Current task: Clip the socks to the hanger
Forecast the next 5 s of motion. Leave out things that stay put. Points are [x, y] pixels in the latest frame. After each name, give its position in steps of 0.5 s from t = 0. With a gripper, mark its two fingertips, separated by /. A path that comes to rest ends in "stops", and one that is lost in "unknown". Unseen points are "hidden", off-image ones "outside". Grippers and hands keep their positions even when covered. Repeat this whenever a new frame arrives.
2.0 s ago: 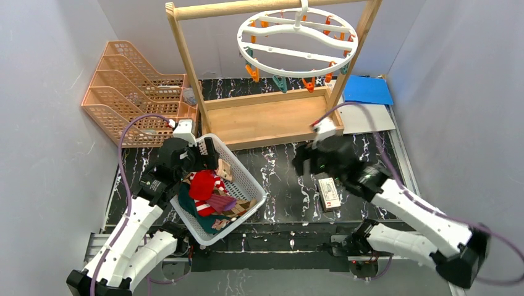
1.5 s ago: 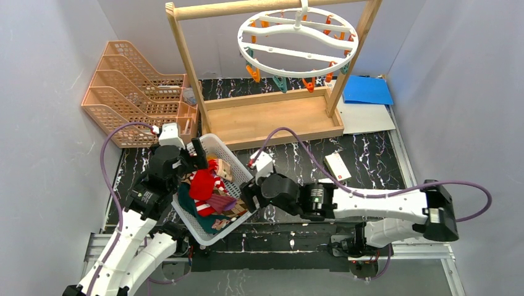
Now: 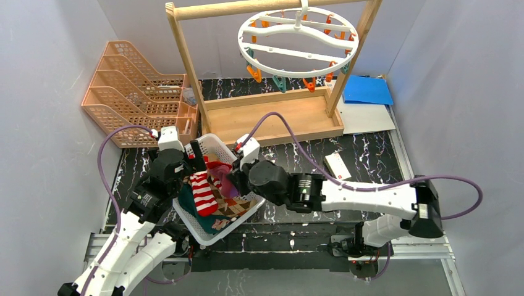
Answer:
purple sock with orange cuff: [224, 182] [230, 182] [236, 198] [240, 210] [241, 210] [246, 201] [251, 189] [254, 178] [248, 172] [242, 166] [236, 162]
robot's left gripper: [173, 158]/[200, 153] [173, 158]/[200, 153] [173, 158]/[201, 153] [174, 158]/[201, 153] [164, 162]/[191, 154] [163, 163]/[190, 154] [167, 136]/[190, 123] [207, 146]/[220, 133] [215, 148]/[219, 139] [224, 146]/[219, 135] [217, 155]/[211, 145]
robot's right gripper: [227, 175]/[227, 175] [232, 171]/[232, 171] [242, 207]/[249, 199] [218, 204]/[230, 191] [211, 212]/[222, 200] [224, 207]/[224, 207] [226, 162]/[226, 162] [240, 164]/[240, 164] [238, 151]/[238, 151] [232, 148]/[232, 148] [226, 141]/[226, 141]

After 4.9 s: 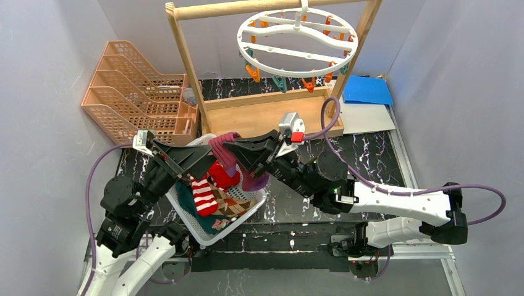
purple sock with orange cuff: [237, 162] [234, 162] [230, 161] [223, 162] [197, 165] [204, 167] [210, 176] [213, 182] [213, 183] [209, 175] [209, 180]
robot's left gripper: [217, 154]/[211, 144] [221, 144]/[212, 131] [221, 132]/[218, 129] [204, 133]/[204, 134] [206, 160]/[207, 161] [210, 164]/[211, 166] stops
robot's right gripper: [224, 140]/[224, 140] [221, 143]/[221, 143] [226, 158]/[226, 158] [224, 183]/[234, 165] [227, 177]/[235, 157] [219, 178]/[227, 159] [208, 168]/[217, 152] [212, 157]/[214, 153] [218, 156]/[218, 156] [210, 166]/[218, 153] [205, 166]/[214, 153]

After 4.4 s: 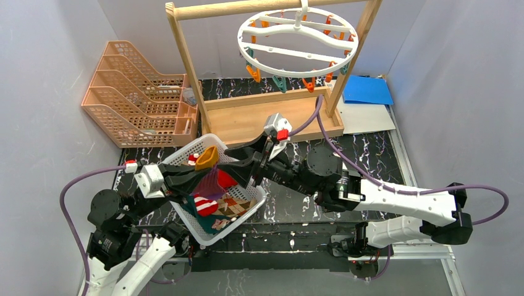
purple sock with orange cuff: [209, 173] [209, 179] [211, 185] [219, 187] [231, 186] [240, 188] [250, 190] [255, 191] [253, 190] stops
robot's left gripper: [210, 164]/[211, 165] [211, 164]/[212, 166] [210, 167]/[211, 169] [210, 168]/[211, 169] [203, 163]/[209, 172] [209, 143]/[223, 161] [230, 151]/[238, 160] [236, 161]/[242, 167] [238, 168]/[242, 171] stops
robot's right gripper: [217, 163]/[224, 151] [205, 168]/[214, 156] [206, 163]/[214, 151] [203, 164]/[207, 158] [225, 164]/[225, 164] [247, 180]/[247, 180] [253, 179]/[253, 179] [246, 173]/[246, 173] [243, 172]/[243, 172] stops

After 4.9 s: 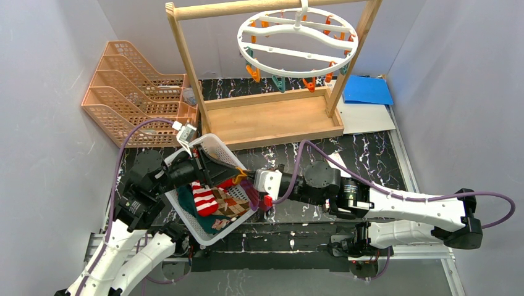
purple sock with orange cuff: [251, 189] [249, 185] [229, 162] [219, 150] [217, 149] [216, 150] [229, 147] [242, 150] stops
robot's left gripper: [238, 168]/[240, 170] [232, 163]/[233, 164] [221, 134]/[222, 134] [214, 126]/[215, 126] [210, 126]/[212, 126] [212, 127]/[214, 128] [210, 128]/[212, 128] [207, 122]/[220, 125] [222, 130]/[234, 145] [237, 127]/[245, 143] [242, 133]/[243, 135]
robot's right gripper: [241, 173]/[241, 173] [241, 178]/[243, 169] [236, 154]/[241, 143] [234, 115]/[245, 113] [220, 125]/[233, 124] [215, 125]/[224, 124] [224, 125]/[224, 125] [235, 124]/[235, 124] [245, 125]/[245, 125] stops

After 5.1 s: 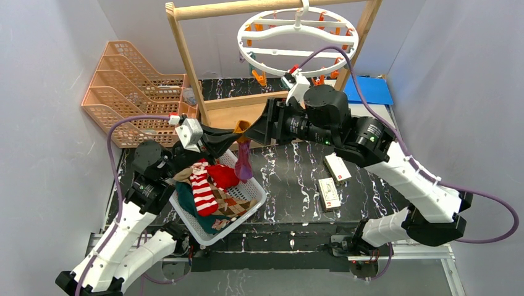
purple sock with orange cuff: [243, 153] [246, 146] [248, 127] [244, 148] [245, 146] [249, 140] [262, 124] [271, 127] [274, 135] [271, 142] [270, 142]
robot's left gripper: [240, 131]/[241, 132] [242, 120]/[243, 122] [239, 111]/[240, 112] [238, 122]/[239, 123] [240, 120]/[241, 121] [249, 110]/[250, 111] [259, 94]/[260, 95] [270, 109]/[272, 110] [272, 117]/[273, 118] [269, 123]/[270, 124] [270, 124]/[270, 125]
robot's right gripper: [244, 133]/[258, 131] [292, 124]/[306, 122] [311, 142]/[330, 137] [297, 156]/[317, 148] [293, 154]/[315, 148] [304, 130]/[331, 128] [344, 108]/[368, 118] [336, 91]/[359, 93] [321, 99]/[340, 91] [315, 94]/[336, 85] [310, 86]/[330, 78]

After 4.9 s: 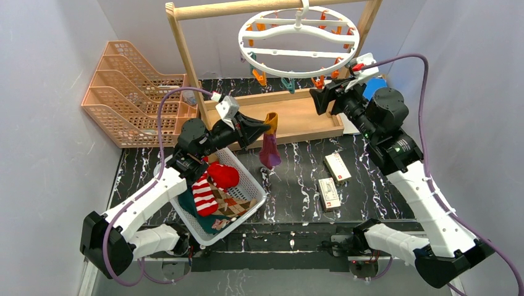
purple sock with orange cuff: [270, 142] [272, 143] [273, 143] [274, 144] [277, 143] [291, 139] [296, 134] [303, 132] [303, 130] stops
robot's left gripper: [269, 124]/[270, 125] [271, 124]/[272, 125] [272, 124]/[272, 125] [272, 124]/[273, 125] [276, 122]/[277, 123] [292, 117]/[293, 118] [299, 112]/[300, 114] [304, 107]/[305, 109] [306, 105]/[306, 106] stops
robot's right gripper: [311, 88]/[332, 80] [309, 83]/[327, 76] [307, 80]/[324, 73] [309, 77]/[321, 72] [310, 75]/[319, 71] [310, 72]/[317, 70] [311, 71]/[317, 69] [311, 72]/[317, 71] stops

